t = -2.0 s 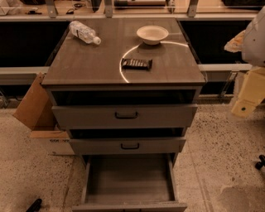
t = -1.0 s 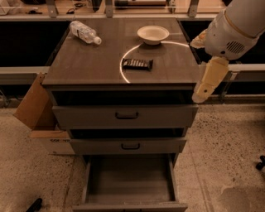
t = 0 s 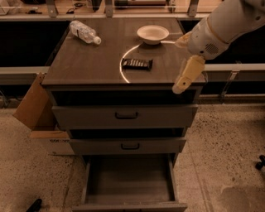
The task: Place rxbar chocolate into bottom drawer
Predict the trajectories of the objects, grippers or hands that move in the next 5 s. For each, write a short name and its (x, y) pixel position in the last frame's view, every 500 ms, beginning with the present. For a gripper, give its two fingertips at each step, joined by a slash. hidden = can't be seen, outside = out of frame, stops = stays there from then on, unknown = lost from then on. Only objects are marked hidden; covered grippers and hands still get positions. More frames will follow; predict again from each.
robot gripper with yellow fingers: (176, 91)/(176, 44) (167, 85)/(169, 43) (157, 79)/(162, 42) (147, 75)/(155, 41) (137, 73)/(149, 42) (133, 73)/(145, 44) (131, 75)/(143, 46) (130, 72)/(136, 55) (129, 71)/(132, 60) (128, 70)/(131, 61) (128, 70)/(130, 62)

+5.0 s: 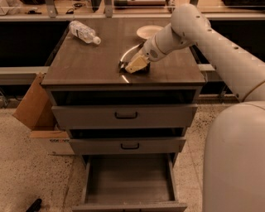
black rxbar chocolate bar: (134, 67) (136, 69) (141, 69) (147, 69) (147, 72) (152, 100) (152, 132) (152, 136) (153, 136) (153, 146) (148, 160)
robot gripper with yellow fingers: (128, 70)/(130, 62) (129, 73)/(132, 64) (134, 73)/(137, 62) (138, 74)/(142, 61) (139, 76)/(143, 63) (144, 104)/(149, 91) (144, 134)/(149, 122) (144, 137)/(149, 125) (144, 138)/(149, 126) (145, 149)/(149, 138) (142, 163)/(145, 152)

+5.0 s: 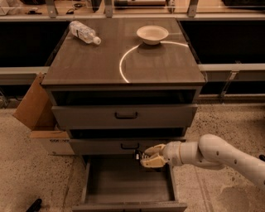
black rxbar chocolate bar: (148, 160) (147, 163) (144, 171) (141, 176) (139, 179) (137, 178) (133, 177) (129, 177) (126, 177) (124, 177) (121, 181)
robot gripper with yellow fingers: (142, 163)/(145, 152) (141, 166)/(144, 155) (138, 174)/(141, 164) (136, 179)/(139, 169) (134, 181)/(137, 171) (132, 181)/(135, 171) (129, 179)/(132, 171) (125, 179)/(128, 171) (122, 178)/(125, 170) (120, 180)/(125, 169) (119, 184)/(130, 165)

